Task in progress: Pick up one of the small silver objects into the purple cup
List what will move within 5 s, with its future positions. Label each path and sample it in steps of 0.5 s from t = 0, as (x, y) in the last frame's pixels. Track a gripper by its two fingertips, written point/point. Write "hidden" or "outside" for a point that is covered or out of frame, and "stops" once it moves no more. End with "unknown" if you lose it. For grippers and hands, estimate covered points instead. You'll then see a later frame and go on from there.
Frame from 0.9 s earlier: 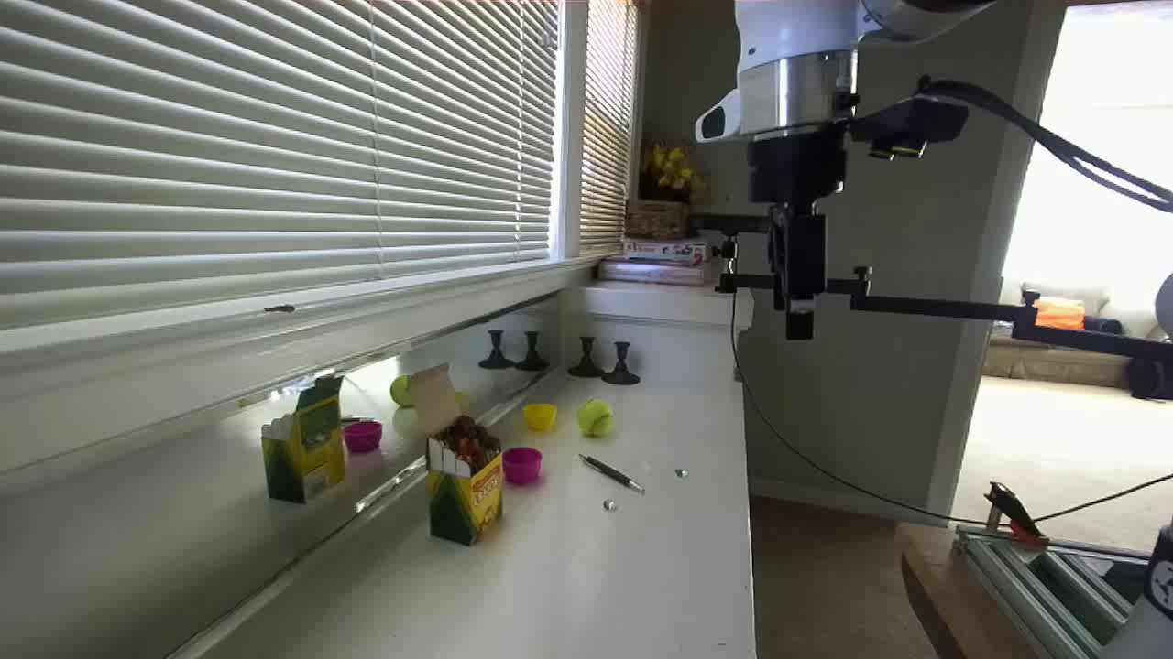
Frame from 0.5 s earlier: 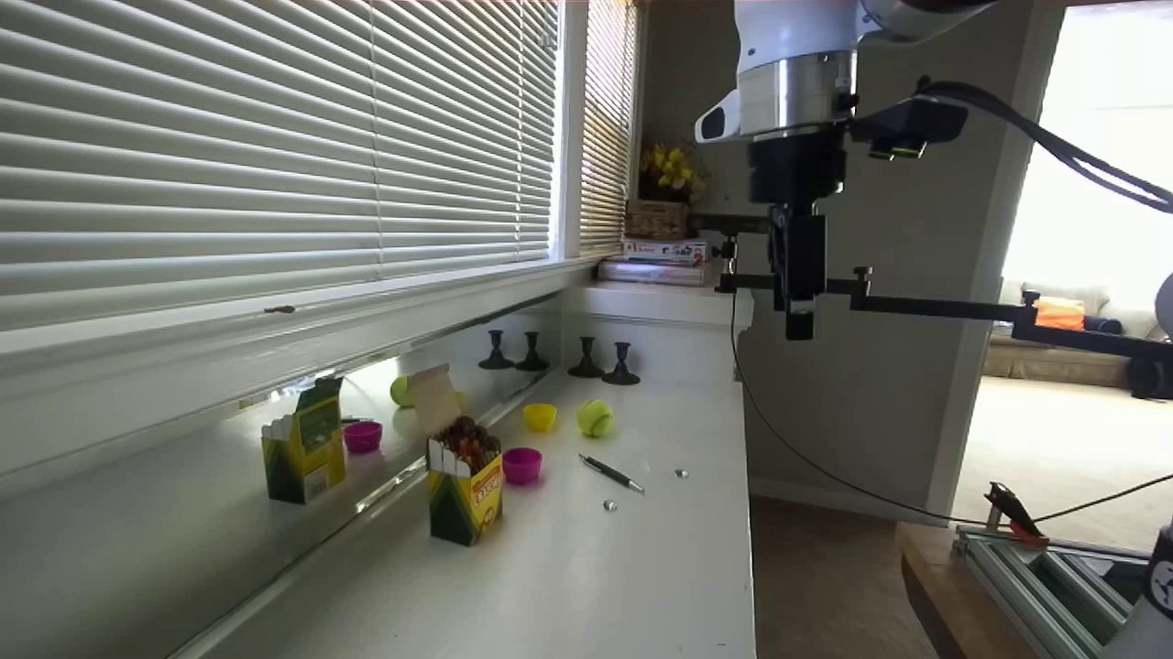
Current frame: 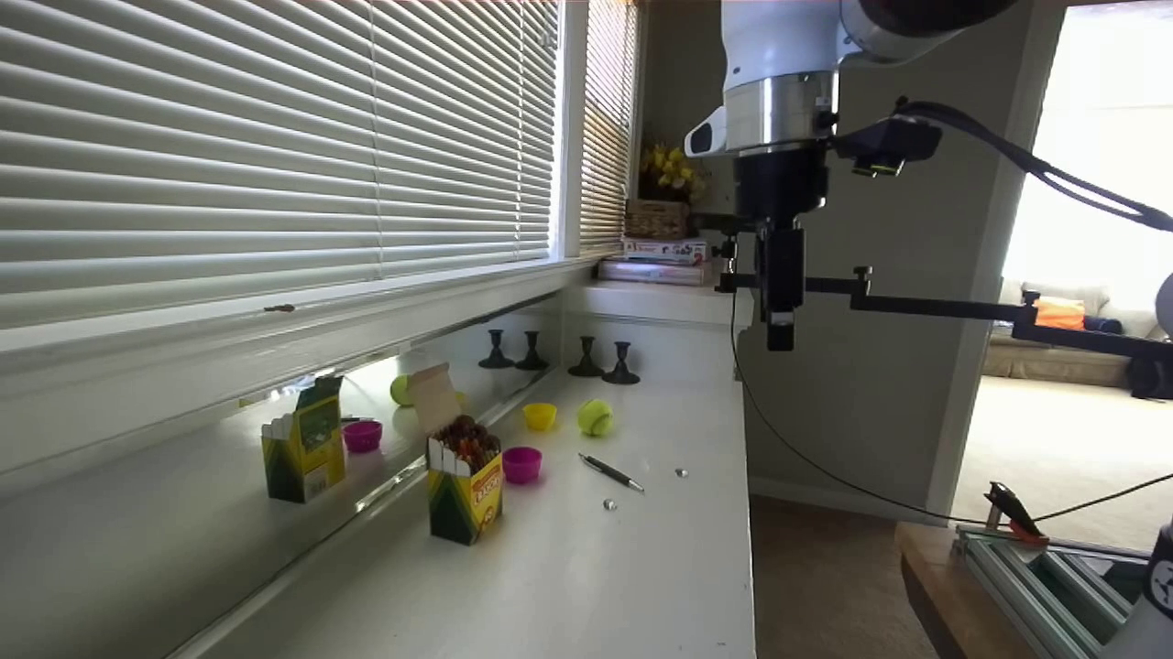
gripper: (769, 322)/(776, 349) (709, 384)/(691, 404) (652, 425)/(612, 439) (636, 458)/(591, 472) (633, 474)/(586, 488) (632, 478)/(585, 492) (629, 495)/(583, 512) (619, 498)/(578, 513) (621, 496)/(579, 510) stops

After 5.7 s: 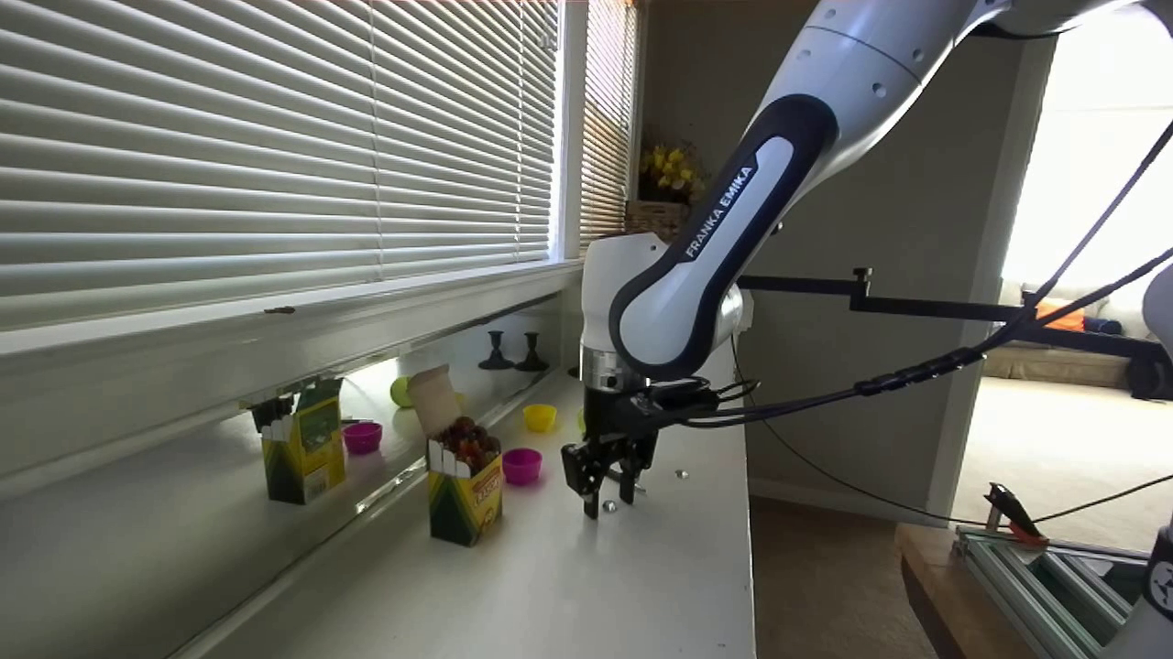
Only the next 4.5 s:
small silver object: (609, 505) (607, 505) (607, 505) (580, 460) (546, 430) (530, 431) (522, 439) hidden hidden hidden
gripper: (625, 499)/(592, 513) (610, 504)/(599, 509) (612, 503)/(601, 508) (586, 461)/(574, 465) (548, 425)/(534, 427) (536, 431)/(523, 432) (527, 443)/(513, 444) (532, 446)/(504, 449) (553, 422)/(497, 428) (588, 385)/(536, 398)

